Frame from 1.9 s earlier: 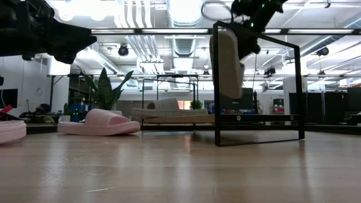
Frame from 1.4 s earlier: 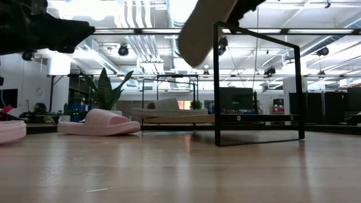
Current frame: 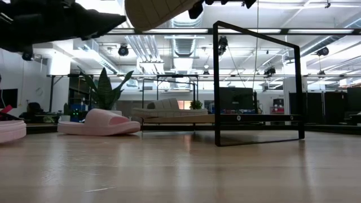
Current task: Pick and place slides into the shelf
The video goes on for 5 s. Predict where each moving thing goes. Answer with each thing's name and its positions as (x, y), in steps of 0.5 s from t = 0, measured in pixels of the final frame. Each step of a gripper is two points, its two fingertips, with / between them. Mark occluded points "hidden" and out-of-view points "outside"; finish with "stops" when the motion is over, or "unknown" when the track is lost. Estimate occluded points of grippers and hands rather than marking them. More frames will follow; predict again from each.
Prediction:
beige slide sandal: (166, 3) (167, 3) (168, 5) (168, 13) (168, 28) (168, 39) (173, 34) (185, 25) (199, 29) (205, 23) (207, 21)
robot's left gripper: (127, 18)/(123, 17) (143, 11)/(142, 11) (148, 10)/(148, 9) (149, 13)/(148, 13) (141, 37)/(141, 38) (140, 43)/(141, 43) (143, 38)/(143, 38) (149, 31)/(149, 32) (163, 34)/(163, 35) (164, 26)/(164, 27) (168, 27)/(168, 28)
robot's right gripper: outside outside outside outside outside/(189, 3) outside (190, 4)/(186, 1) outside (195, 4)/(189, 2) (199, 5)/(192, 3) (195, 1)/(194, 0)

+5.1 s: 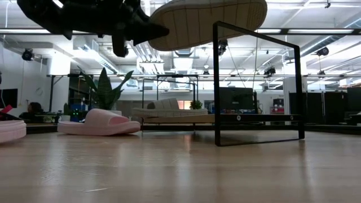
beige slide sandal: (207, 21) (204, 34) (197, 34) (189, 34) (183, 34) (184, 30) (175, 35) (174, 35) (175, 24) (176, 24) (175, 38)
robot's left gripper: (168, 25)/(168, 27) (149, 36)/(148, 41) (132, 23)/(126, 22) (134, 35)/(131, 39) (143, 38)/(143, 42) (145, 39)/(145, 40) (142, 42)/(142, 43) (141, 41)/(141, 42) (143, 32)/(143, 32) (143, 29)/(144, 31) (134, 37)/(134, 40)
robot's right gripper: (195, 0)/(194, 0) (195, 14)/(195, 14) (185, 25)/(185, 25) (183, 18)/(183, 18) (181, 15)/(181, 15) (179, 9)/(179, 9) (183, 12)/(182, 10) (199, 22)/(195, 19) (201, 26)/(196, 21) (199, 26)/(198, 24) (199, 44)/(197, 42)

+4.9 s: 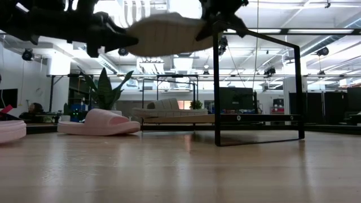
beige slide sandal: (174, 34) (178, 52) (169, 46) (171, 47) (171, 50) (169, 54) (168, 61) (176, 76) (179, 94) (179, 104) (181, 105)
robot's left gripper: (136, 35)/(137, 38) (129, 28)/(129, 33) (139, 35)/(140, 41) (149, 35)/(150, 41) (156, 40)/(156, 40) (153, 39)/(153, 39) (150, 47)/(150, 47) (161, 61)/(161, 61) (166, 78)/(166, 78) (167, 89)/(167, 89) (170, 95)/(170, 96)
robot's right gripper: (197, 40)/(195, 38) (199, 53)/(198, 52) (193, 51)/(192, 49) (193, 51)/(192, 50) (194, 53)/(193, 52) (197, 42)/(193, 38) (206, 45)/(202, 42) (202, 18)/(203, 17) stops

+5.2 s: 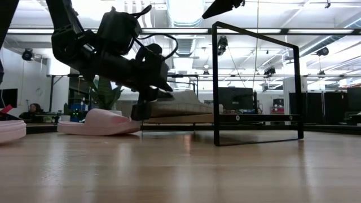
robot's left gripper: (170, 91)/(169, 95) (170, 87)/(168, 102) (170, 81)/(168, 97) (169, 75)/(168, 90) (168, 85)/(166, 100) (167, 88)/(164, 103) (161, 77)/(159, 91) (150, 48)/(149, 55) (142, 39)/(142, 39) (135, 41)/(135, 41) (130, 35)/(130, 35)
robot's right gripper: (203, 18)/(204, 18) (204, 20)/(204, 20) (204, 20)/(204, 20) (205, 22)/(205, 22) (205, 24)/(205, 24) (206, 26)/(206, 25) (208, 30)/(208, 29) (218, 53)/(215, 53) (204, 72)/(204, 72) (199, 87)/(199, 87) (197, 93)/(197, 93)

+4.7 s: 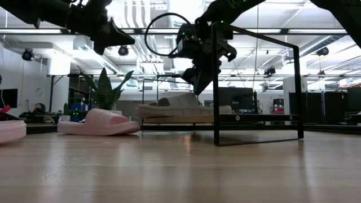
robot's left gripper: (133, 40)/(133, 40) (130, 34)/(130, 34) (130, 39)/(130, 39) (130, 39)/(130, 39) (130, 40)/(130, 40) (130, 40)/(130, 40) (120, 60)/(120, 60) (110, 76)/(110, 76) (99, 91)/(103, 88) (93, 105)/(101, 101) (97, 115)/(105, 110)
robot's right gripper: (197, 92)/(197, 92) (196, 99)/(196, 99) (192, 109)/(192, 109) (194, 109)/(194, 109) (193, 107)/(193, 107) (197, 94)/(195, 95) (196, 39)/(196, 40) (202, 37)/(202, 37) (200, 44)/(200, 44) (201, 45)/(200, 45) (202, 49)/(202, 49)

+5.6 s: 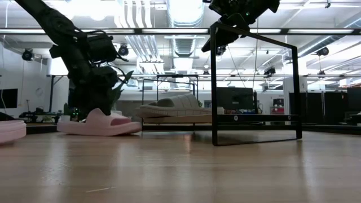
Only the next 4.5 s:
pink slide sandal: (99, 123) (92, 112) (100, 71) (115, 46) (131, 47) (139, 44) (144, 44) (148, 40) (155, 29) (154, 24)
robot's left gripper: (104, 118)/(108, 114) (97, 104)/(97, 104) (109, 57)/(109, 57) (118, 28)/(118, 28) (132, 30)/(132, 30) (139, 27)/(139, 27) (145, 26)/(145, 26) (145, 21)/(145, 21) (140, 1)/outside (133, 7)/(131, 12)
robot's right gripper: (203, 51)/(202, 51) (203, 51)/(202, 51) (192, 31)/(191, 31) (181, 9)/(179, 3) (173, 22)/(169, 11) (175, 28)/(172, 17) (176, 28)/(172, 18) (174, 25)/(174, 24) (184, 8)/(184, 8) outside

